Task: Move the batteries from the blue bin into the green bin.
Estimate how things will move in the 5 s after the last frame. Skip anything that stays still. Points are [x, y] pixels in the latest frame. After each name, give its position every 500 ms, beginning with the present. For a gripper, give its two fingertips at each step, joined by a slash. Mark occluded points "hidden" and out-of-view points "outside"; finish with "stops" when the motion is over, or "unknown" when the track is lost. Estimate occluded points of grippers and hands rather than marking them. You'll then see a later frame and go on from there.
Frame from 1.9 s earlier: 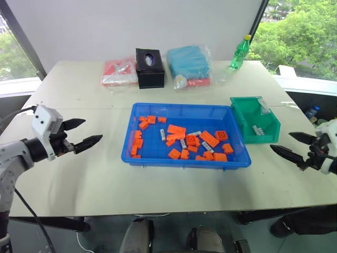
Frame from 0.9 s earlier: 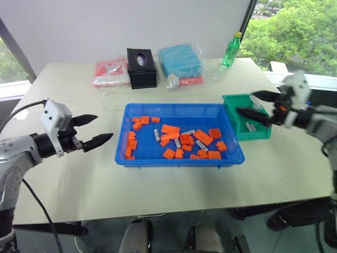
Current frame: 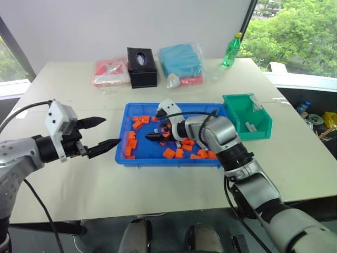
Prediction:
grey battery: [157, 134] [154, 135] [148, 134] [223, 109] hidden hidden hidden hidden hidden hidden [243, 129]
grey battery: [178, 143] hidden hidden [178, 143] [179, 143] [182, 143] [180, 143] [178, 144] [165, 152] stops
long orange brick: [170, 136] hidden hidden [171, 137] [171, 137] [174, 138] [173, 137] [171, 138] [150, 143] stops
small orange brick: [165, 142] [163, 140] [166, 147] [166, 147] [167, 147] [170, 147] [168, 147] [169, 147] [152, 155] stops
left gripper: [106, 119]/[121, 139] [107, 118]/[122, 138] [107, 117]/[123, 138] [124, 120]/[138, 141] [130, 121]/[143, 142] [131, 121]/[144, 142] [128, 121]/[142, 141] [128, 119]/[142, 140] [130, 118]/[143, 139] [129, 124]/[140, 148] [128, 133]/[136, 159]
right gripper: [155, 118]/[145, 137] [152, 123]/[143, 142] [151, 128]/[148, 137] [225, 109]/[220, 114] [219, 110]/[212, 116] [177, 131]/[167, 140] [182, 139]/[173, 146] [178, 141]/[172, 147] [192, 119]/[188, 121] [168, 130]/[161, 141] [161, 144]/[157, 155]

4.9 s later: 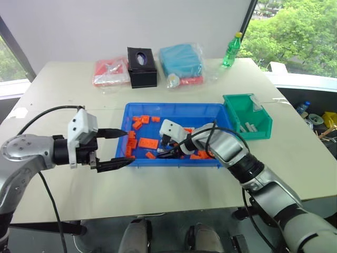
grey battery: [164, 151] [172, 151] [210, 136] [239, 123] hidden hidden hidden [244, 128] [243, 127] hidden [246, 129]
grey battery: [189, 129] [189, 129] [186, 129] [184, 128] [188, 129] [186, 128] [185, 128] [217, 100] [242, 118] hidden [250, 127]
square orange brick: [187, 133] [187, 133] [186, 133] [184, 133] [187, 133] [184, 133] [181, 133] [184, 133] [181, 133] [183, 133] [184, 134]
long orange brick: hidden hidden hidden [200, 136] [204, 137] [205, 138] [205, 140] [208, 140] [206, 139] [208, 140] [209, 139]
left gripper: [128, 133]/[135, 159] [130, 132]/[137, 160] [136, 127]/[142, 154] [141, 123]/[147, 150] [142, 125]/[148, 152] [140, 123]/[148, 150] [139, 121]/[148, 148] [139, 120]/[148, 147] [142, 119]/[150, 145] [143, 121]/[151, 148] [143, 122]/[151, 149]
right gripper: [161, 144]/[156, 156] [162, 144]/[158, 149] [208, 118]/[199, 126] [241, 92]/[224, 102] [190, 103]/[181, 118] [189, 112]/[183, 125] [189, 121]/[184, 132] [219, 99]/[215, 102] [245, 97]/[234, 107] [212, 125]/[203, 129] [204, 138]/[195, 144]

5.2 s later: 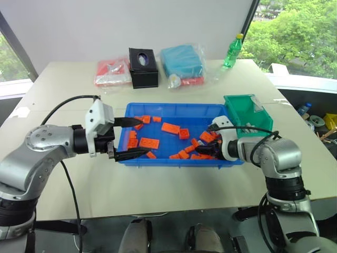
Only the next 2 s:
grey battery: [204, 145] [202, 146] [250, 99] [242, 121] [250, 128]
left gripper: [143, 122]/[151, 149] [143, 116]/[152, 144] [142, 116]/[152, 144] [143, 115]/[151, 143] [130, 115]/[138, 141]
right gripper: [204, 142]/[195, 149] [203, 143]/[198, 147] [249, 96]/[245, 99] [254, 108]/[245, 114] [257, 119]/[252, 132]

